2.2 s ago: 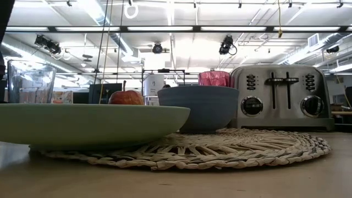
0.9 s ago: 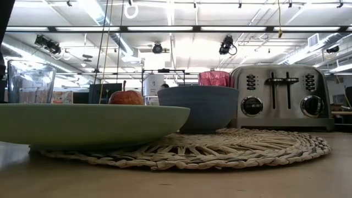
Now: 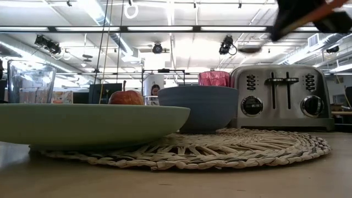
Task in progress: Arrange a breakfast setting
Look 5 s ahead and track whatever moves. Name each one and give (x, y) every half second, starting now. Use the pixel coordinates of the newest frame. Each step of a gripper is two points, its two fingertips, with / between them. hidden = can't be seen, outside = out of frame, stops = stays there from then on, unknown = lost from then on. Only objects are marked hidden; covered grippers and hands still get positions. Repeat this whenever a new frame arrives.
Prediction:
spoon with orange handle: (294, 27) (304, 89) (284, 112) (281, 134) stops
robot's right gripper: (268, 41)/(270, 42) (282, 103)/(284, 104) (263, 125)/(265, 125) (260, 127)/(266, 129) (269, 98)/(276, 100) (249, 38)/(248, 41) (238, 54)/(237, 55) (240, 54)/(237, 56) (242, 52)/(239, 55) (239, 49)/(235, 52) outside/(205, 6)

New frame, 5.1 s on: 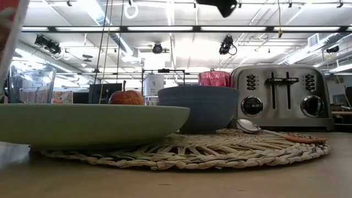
green plate: (84, 126) (192, 127) (192, 127) (153, 127) (113, 126) (97, 126) stops
blue bowl: (199, 108) (206, 109) stops
Life cinnamon cereal box: (8, 33) (24, 42) (19, 36) (37, 30) (55, 24) (67, 22) (73, 22) (77, 23) (78, 23) (104, 23) (134, 20)
robot's right gripper: outside/(196, 2) outside (306, 20)/(246, 49) outside/(290, 115) (275, 111)/(227, 118) (249, 44)/(222, 63) (222, 90)/(208, 96) (217, 71)/(201, 87) (215, 65)/(198, 84) (203, 2)/(193, 26) outside

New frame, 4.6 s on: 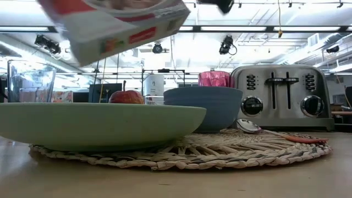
blue bowl: (203, 109) (203, 109) (203, 109) (203, 109) (203, 109) (203, 109) (203, 109) (206, 107) (209, 106) (209, 106) (206, 109)
Life cinnamon cereal box: (113, 23) (139, 19) (153, 17) (159, 16) (188, 17) (231, 19) (274, 22) (279, 32) (283, 41) (284, 46) (281, 44)
robot's right gripper: outside/(196, 5) outside outside outside outside/(194, 3) outside outside/(332, 5) outside outside outside outside

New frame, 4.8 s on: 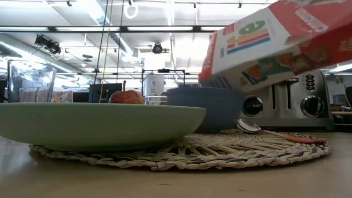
Life cinnamon cereal box: (282, 44) (281, 43) (278, 41) (276, 39) (276, 38) (279, 40) (281, 40) (283, 38) (283, 30) (291, 18) hidden

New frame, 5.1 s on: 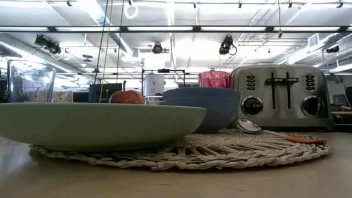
Life cinnamon cereal box: hidden hidden hidden hidden hidden hidden hidden (119, 12) (115, 30) (109, 53) (103, 76)
robot's left gripper: outside outside outside outside outside outside outside outside (116, 33)/(118, 32) (111, 68)/(113, 68) (105, 76)/(109, 76)

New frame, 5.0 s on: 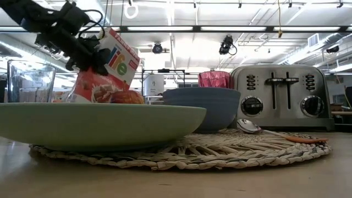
robot's left gripper: (105, 76)/(109, 76) (80, 72)/(92, 71) (57, 53)/(70, 50) (52, 16)/(64, 3) outside outside outside outside (106, 3)/(105, 1) (87, 25)/(86, 24) (86, 32)/(84, 31)
robot's right gripper: outside outside outside outside outside outside outside outside (276, 8)/(275, 9) (283, 13)/(282, 15) (283, 33)/(282, 34)

